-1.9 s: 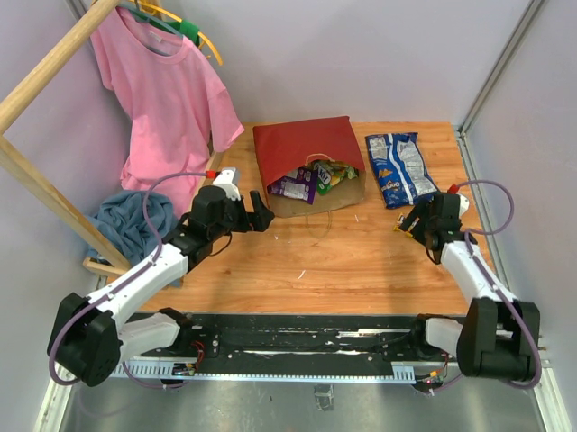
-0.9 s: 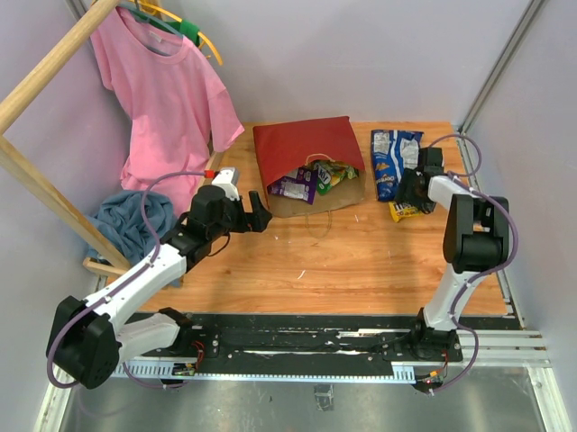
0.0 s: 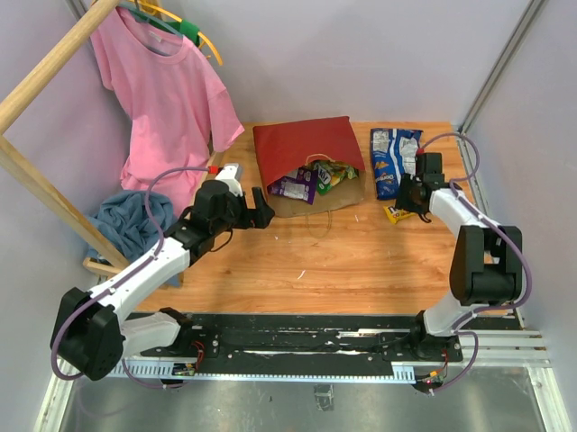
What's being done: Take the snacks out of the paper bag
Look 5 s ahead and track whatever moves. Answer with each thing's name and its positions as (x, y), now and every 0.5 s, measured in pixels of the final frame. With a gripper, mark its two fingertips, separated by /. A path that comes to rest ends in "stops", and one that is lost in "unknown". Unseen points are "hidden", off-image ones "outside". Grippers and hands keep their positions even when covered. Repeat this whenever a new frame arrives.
blue chip bag: (396, 164) (396, 164) (396, 164) (395, 162) (395, 161) (395, 160) (395, 160) (395, 154) stops
yellow M&M's packet: (403, 211) (403, 208) (403, 205) (402, 202) (402, 202) (401, 202) (400, 202) (397, 195) stops
robot's right gripper: (397, 206)/(409, 209) (396, 211)/(408, 212) (393, 202)/(404, 202) (392, 199)/(402, 199) (391, 187)/(403, 189) (394, 211)/(403, 214) (395, 211)/(403, 212) (393, 201)/(401, 202) (393, 188)/(401, 190) (388, 193)/(395, 194) (388, 189)/(397, 190)

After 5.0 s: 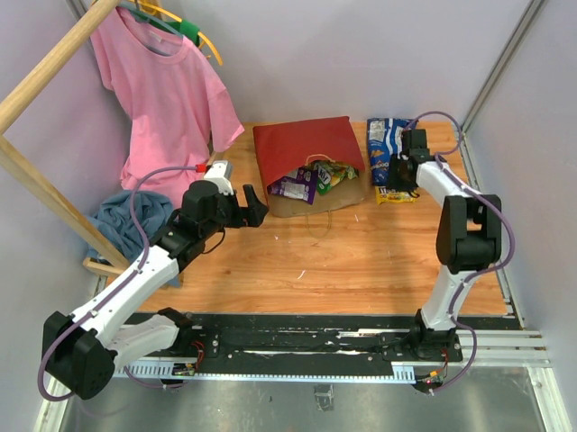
purple candy packet: (294, 183) (294, 183) (294, 183) (294, 183) (294, 183) (294, 181) (293, 184) (307, 203) (369, 216) (428, 227) (446, 239)
robot's right gripper: (389, 188)/(397, 189) (386, 201)/(406, 205) (333, 232)/(356, 236) (303, 196)/(313, 207) (307, 194)/(320, 206) (300, 187)/(311, 196) (297, 197)/(298, 198) (301, 191)/(302, 192) (366, 227)/(368, 228) (436, 225)/(438, 225) (448, 231)/(451, 232)

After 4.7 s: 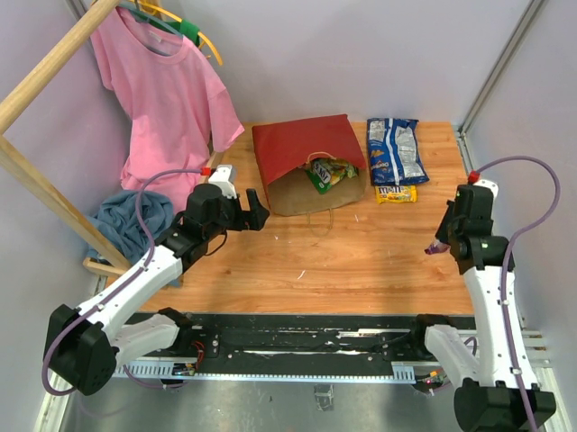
purple candy packet: (446, 239) (447, 238) (447, 237) (441, 223) (435, 216) (436, 215) (437, 214) (438, 213) (441, 209) (445, 204) (445, 204)
robot's right gripper: (448, 229)/(450, 230) (454, 239)/(457, 240) (440, 231)/(441, 233) (430, 188)/(455, 209) (421, 222)/(440, 238) (424, 225)/(426, 227) (441, 219)/(442, 219) (434, 226)/(435, 226) (440, 219)/(440, 220) (451, 221)/(451, 222) (439, 200)/(450, 224)

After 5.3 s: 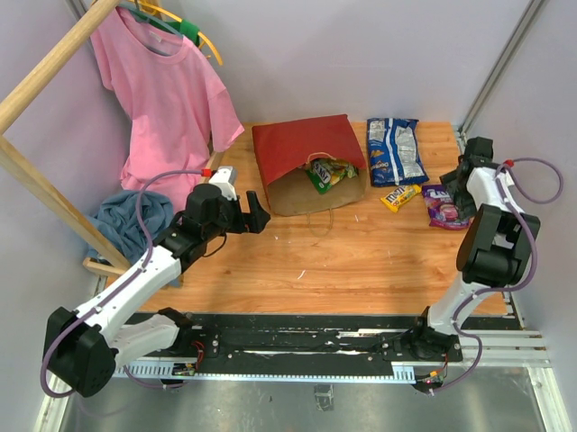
purple candy packet: (445, 206) (445, 206) (447, 206) (453, 198) (452, 185) (439, 164) (438, 157) (440, 154) (441, 151) stops
robot's right gripper: (447, 191)/(460, 217) (444, 200)/(456, 221) (447, 201)/(457, 219) (455, 193)/(463, 210) (449, 179)/(457, 195) (433, 156)/(438, 173) (425, 140)/(431, 156) (446, 137)/(453, 154) (439, 179)/(445, 192) (441, 168)/(446, 181) (439, 155)/(445, 174)

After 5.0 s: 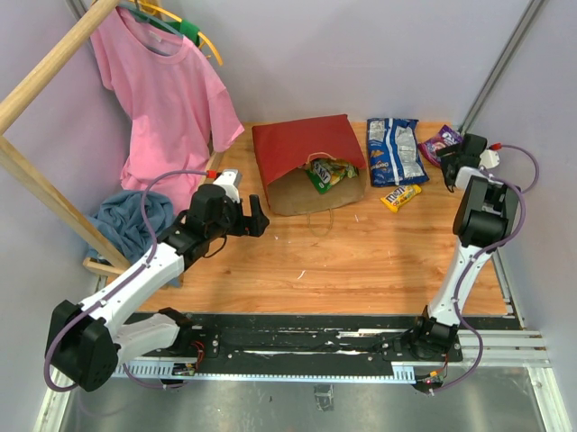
robot's left gripper: (240, 217)/(268, 219) (240, 217)/(268, 220) (240, 217)/(268, 219) (241, 216)/(269, 219) (247, 213)/(274, 217) (247, 207)/(275, 210) (247, 207)/(275, 209) (242, 207)/(270, 209) stops
robot's right gripper: (439, 155)/(445, 173) (440, 164)/(442, 169) (439, 166)/(439, 166) (456, 127)/(457, 128) (442, 153)/(443, 153) (442, 157)/(444, 157) (442, 149)/(463, 153) (433, 154)/(440, 157) (434, 150)/(443, 154) (433, 119)/(458, 130) (341, 181)/(362, 189)

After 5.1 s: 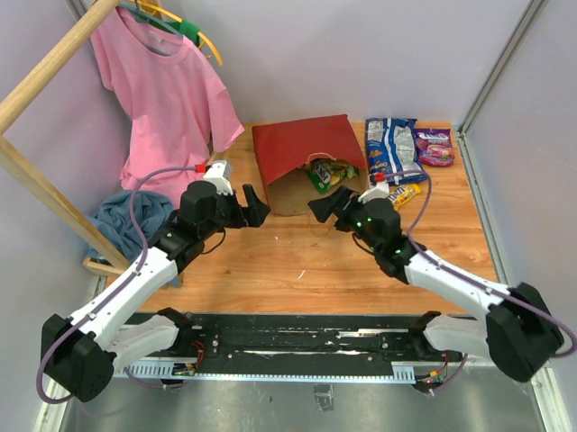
green snack packet: (330, 174) (330, 174) (330, 174) (330, 174) (330, 173) (329, 173) (329, 174) (333, 187) (360, 218) (428, 224) (425, 213)
robot's left gripper: (241, 206)/(269, 207) (237, 210)/(264, 210) (234, 212)/(262, 214) (232, 213)/(260, 214) (230, 213)/(258, 214) (229, 214)/(257, 215) (228, 214)/(257, 216) (232, 214)/(261, 216) (238, 214)/(266, 215) (242, 211)/(270, 213) (240, 204)/(269, 207)
robot's right gripper: (312, 201)/(334, 208) (302, 197)/(318, 211) (313, 188)/(322, 201) (325, 179)/(331, 191) (328, 181)/(335, 194) (326, 179)/(329, 186) (326, 180)/(326, 181) (328, 185)/(328, 186) (356, 216)/(356, 216) (432, 222)/(433, 223) (426, 215)/(426, 215)

